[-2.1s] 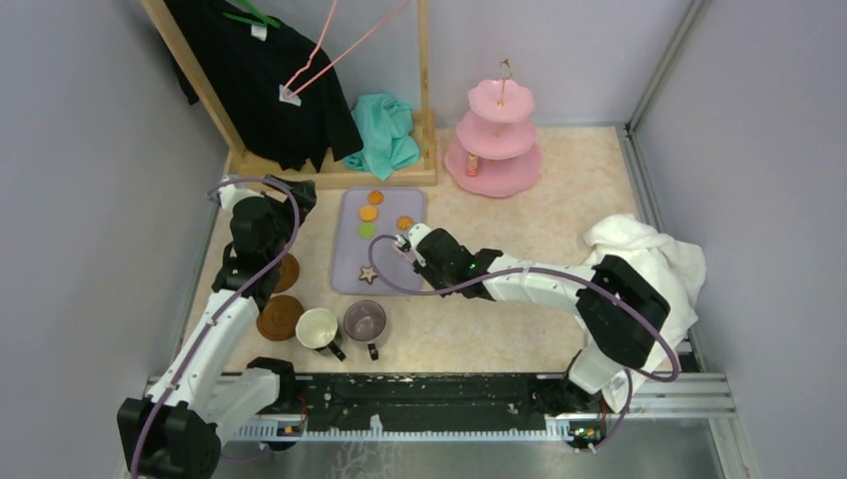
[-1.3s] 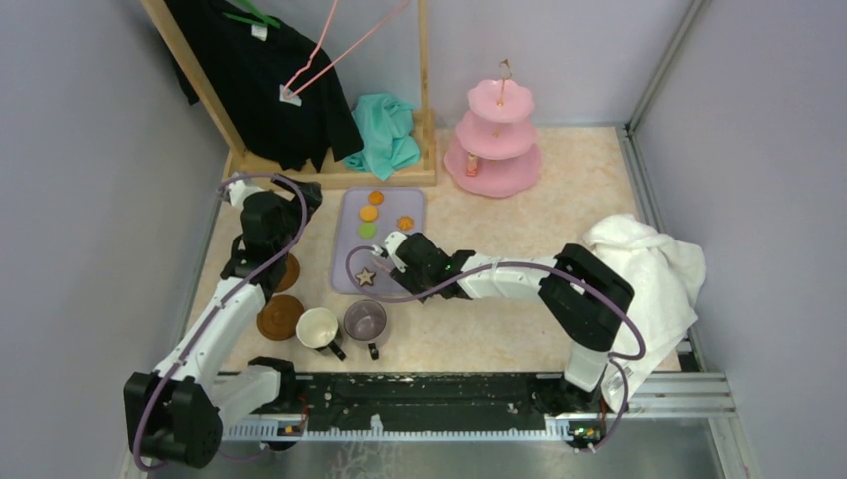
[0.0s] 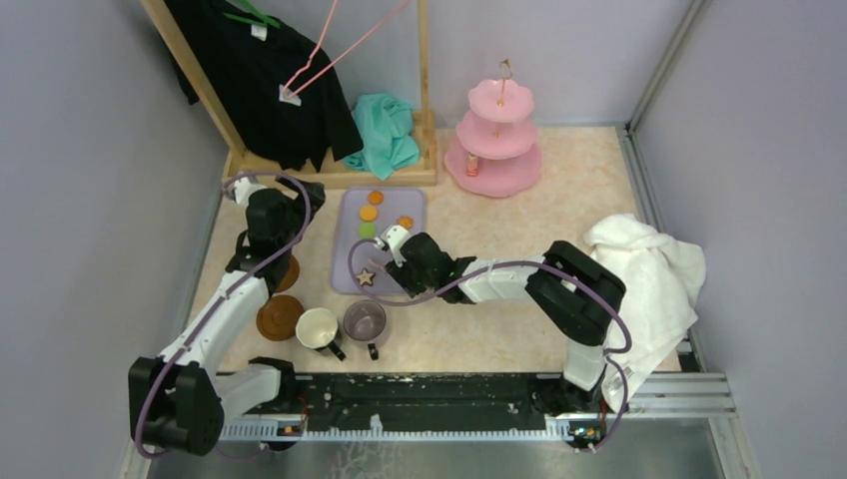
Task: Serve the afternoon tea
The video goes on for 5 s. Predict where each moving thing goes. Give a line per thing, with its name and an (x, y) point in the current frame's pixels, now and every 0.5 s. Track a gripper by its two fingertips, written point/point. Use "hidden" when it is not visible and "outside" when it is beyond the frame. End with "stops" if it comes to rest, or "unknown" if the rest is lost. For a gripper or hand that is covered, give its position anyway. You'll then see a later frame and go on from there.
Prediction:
pink-tipped tongs: (397, 275) (400, 262) (404, 248) (409, 232) (413, 226) (415, 219) (411, 212) (409, 210) (408, 216) (410, 222) (418, 228)
robot's left gripper: (303, 208)/(321, 184) (304, 198)/(321, 173) (310, 162)/(325, 137) (314, 151)/(329, 126) (318, 158)/(330, 132) (321, 153)/(335, 128) (326, 154)/(339, 130) (331, 157)/(346, 134) (336, 163)/(350, 140) stops
robot's right gripper: (402, 280)/(411, 269) (408, 277)/(411, 273) (412, 258)/(416, 254) (427, 234)/(432, 230) (423, 236)/(428, 232) (420, 218)/(426, 215) (416, 219)/(422, 215) (410, 221)/(416, 217) (409, 227)/(417, 222) (410, 227)/(417, 222) (419, 234)/(427, 228)

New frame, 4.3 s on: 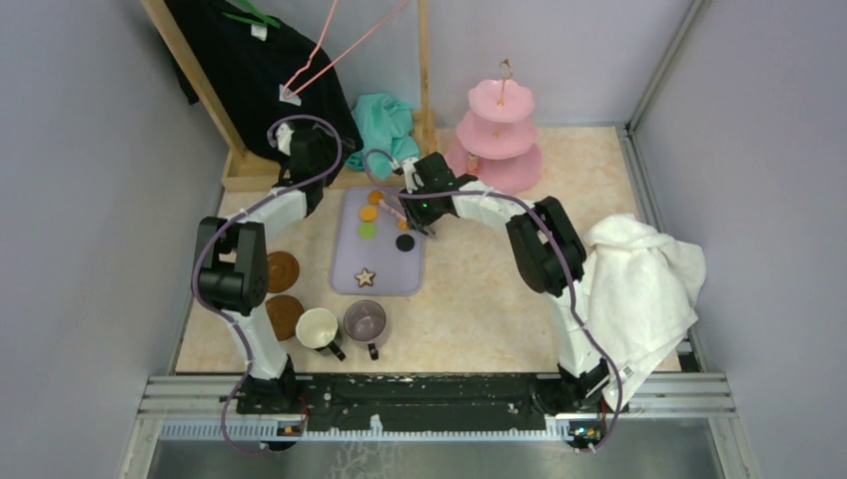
pink-tipped tongs: (408, 220) (415, 226) (421, 231) (425, 235) (428, 239) (431, 241) (431, 242) (432, 243) (433, 245) (432, 224) (432, 203)
robot's left gripper: (337, 164)/(352, 141) (338, 165)/(352, 142) (338, 167)/(352, 145) (338, 169)/(353, 146) (339, 169)/(353, 147) (339, 170)/(353, 147) (340, 171)/(354, 148) (336, 184)/(350, 161) (334, 190)/(348, 167) (331, 185)/(343, 160) (313, 165)/(315, 137)
robot's right gripper: (409, 227)/(417, 222) (416, 232)/(424, 226) (424, 240)/(433, 233) (428, 244)/(437, 237) (428, 244)/(438, 237) (430, 247)/(440, 239) (433, 253)/(446, 244) (430, 254)/(440, 247) (437, 257)/(442, 253) (440, 244)/(444, 241) (437, 220)/(443, 217)

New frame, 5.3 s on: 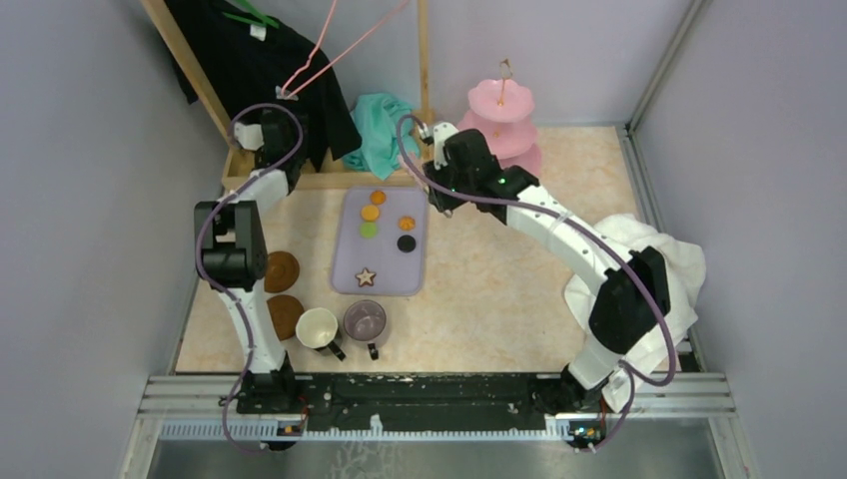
pink-tipped tongs: (429, 191) (417, 230) (395, 269) (391, 276) (387, 283) (386, 285) (386, 286) (385, 282) (385, 279) (392, 272) (401, 263)
star cookie: (365, 277) (365, 277) (365, 277) (365, 277) (365, 277) (365, 277) (365, 277) (365, 276) (365, 275) (368, 265) (373, 252)
robot's right gripper: (431, 199)/(438, 196) (425, 237)/(430, 232) (404, 277)/(408, 271) (399, 289)/(401, 283) (399, 292)/(401, 288) (394, 288)/(397, 284) (397, 288)/(399, 284) (396, 285)/(399, 282) (396, 280)/(398, 277) (405, 277)/(407, 273) (417, 266)/(420, 263)

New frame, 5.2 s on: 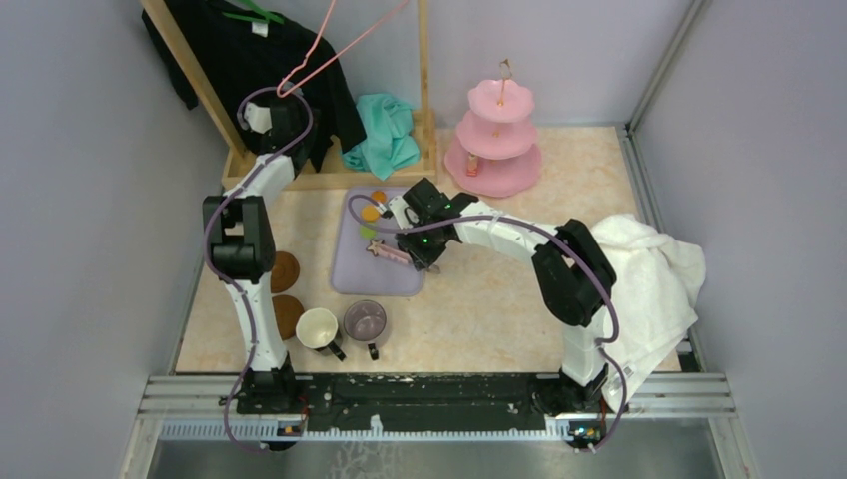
pink-tipped tongs: (405, 259) (408, 263) (405, 263) (401, 261) (398, 259) (403, 250) (407, 241) (425, 228) (472, 207) (498, 200) (503, 198)
star cookie: (375, 246) (375, 246) (375, 246) (375, 246) (375, 246) (378, 234) (381, 222) (401, 207) (455, 187) (479, 173) (489, 175)
robot's right gripper: (418, 267)/(421, 263) (420, 273)/(426, 268) (415, 270)/(421, 264) (409, 269)/(416, 262) (410, 269)/(416, 264) (414, 272)/(419, 267) (414, 262)/(419, 257) (438, 234)/(443, 230) (481, 222)/(488, 219) (504, 214)/(511, 212) (517, 217)/(524, 215)

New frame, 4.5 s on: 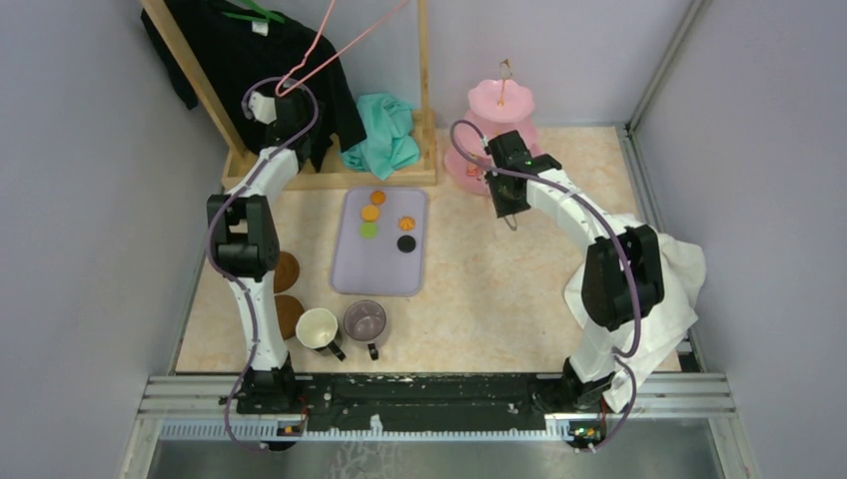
pink-tipped tongs: (498, 200) (503, 198) (509, 195) (511, 193) (512, 190) (494, 187) (465, 204) (440, 224) (430, 236) (428, 238) (422, 237)
star cookie: (479, 173) (489, 175) (498, 177) (502, 178) (503, 178) hidden hidden hidden (503, 179) stops
robot's left gripper: (310, 127)/(319, 102) (309, 124)/(318, 99) (308, 125)/(317, 100) (307, 125)/(317, 100) (307, 125)/(317, 100) (308, 129)/(317, 104) (309, 132)/(318, 107) (310, 135)/(319, 111) (310, 138)/(319, 113) (310, 144)/(320, 119) (310, 145)/(320, 120)
robot's right gripper: (504, 214)/(511, 212) (517, 216)/(524, 215) (515, 206)/(521, 205) (512, 210)/(523, 208) (513, 208)/(523, 206) (496, 207)/(504, 204) (464, 216)/(472, 212) (431, 228)/(438, 222) (425, 238)/(432, 233) (430, 255)/(437, 249) (429, 250)/(435, 244)

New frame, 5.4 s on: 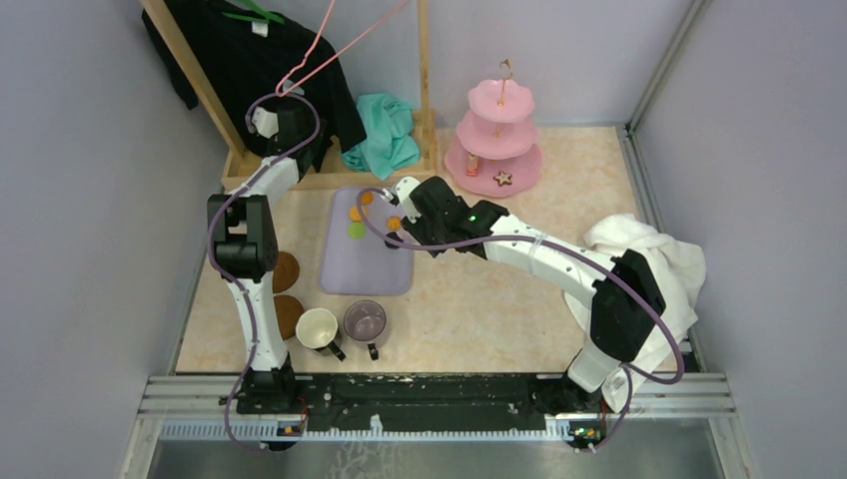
pink-tipped tongs: (417, 237) (415, 249) (412, 263) (417, 267) (412, 259) (408, 254) (407, 253) (405, 252) (406, 248) (414, 234) (463, 198)
black round cookie: (393, 239) (393, 239) (393, 239) (393, 237) (390, 236) (387, 235) (387, 235) (387, 234) (388, 232) (396, 217) (450, 174)
robot's right gripper: (425, 243)/(431, 236) (416, 256)/(421, 249) (419, 269)/(425, 262) (428, 278)/(435, 272) (422, 267)/(429, 262) (419, 266)/(427, 260) (418, 264)/(426, 259) (418, 264)/(425, 259) (419, 257)/(425, 252) (425, 246)/(431, 241) (471, 209)/(479, 206)

